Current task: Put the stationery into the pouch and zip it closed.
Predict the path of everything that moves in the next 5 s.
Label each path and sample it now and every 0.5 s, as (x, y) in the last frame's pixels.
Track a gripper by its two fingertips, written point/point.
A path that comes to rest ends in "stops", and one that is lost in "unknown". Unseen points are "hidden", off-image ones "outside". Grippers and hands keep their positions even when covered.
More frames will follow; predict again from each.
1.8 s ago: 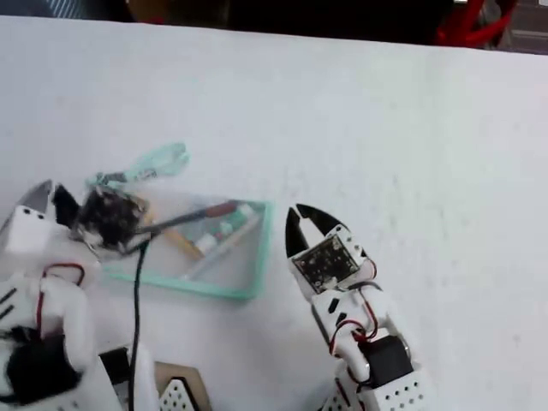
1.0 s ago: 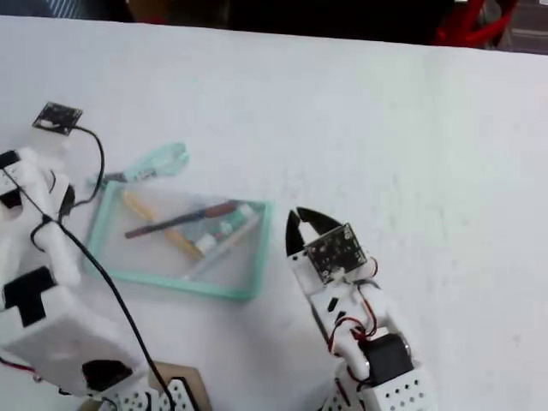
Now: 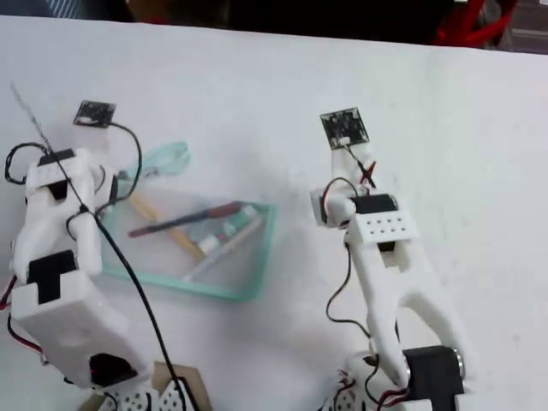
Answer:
translucent teal zipper pouch: (184, 241) (245, 261) (269, 268) (268, 268) (264, 267) (265, 270) (265, 270) (260, 269) (260, 242) (260, 215) (274, 210)
left gripper: (107, 197)/(112, 199) (174, 207)/(179, 209) (196, 209)/(201, 211) (192, 208)/(197, 211) (190, 210)/(195, 212) (185, 214)/(190, 216) (186, 213)/(191, 215) (186, 213)/(191, 215) (191, 204)/(197, 205) (196, 194)/(202, 196) (204, 170)/(227, 176)
right gripper: (328, 216)/(335, 214) (341, 218)/(349, 217) (349, 237)/(357, 237) (344, 246)/(353, 245) (332, 239)/(344, 238) (341, 245)/(356, 245) (369, 246)/(381, 254) (352, 249)/(362, 259) (347, 219)/(359, 226) (342, 188)/(355, 193) (377, 177)/(394, 176)

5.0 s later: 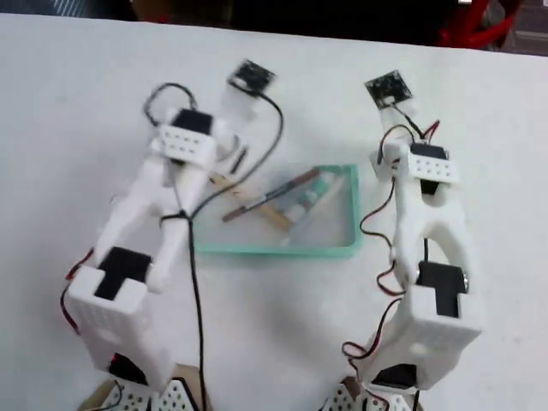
left gripper: (204, 170)/(227, 176) (96, 122)/(127, 124) (36, 94)/(64, 87) (48, 183)/(78, 183) (70, 203)/(98, 201) (114, 201)/(136, 201) (134, 231)/(152, 229) (157, 276)/(172, 275) stops
right gripper: (377, 177)/(394, 176) (375, 163)/(403, 157) (402, 140)/(445, 134) (416, 192)/(462, 184) (405, 197)/(448, 190) (358, 202)/(389, 196) (353, 231)/(379, 228) (350, 266)/(374, 271) (340, 283)/(364, 282) stops

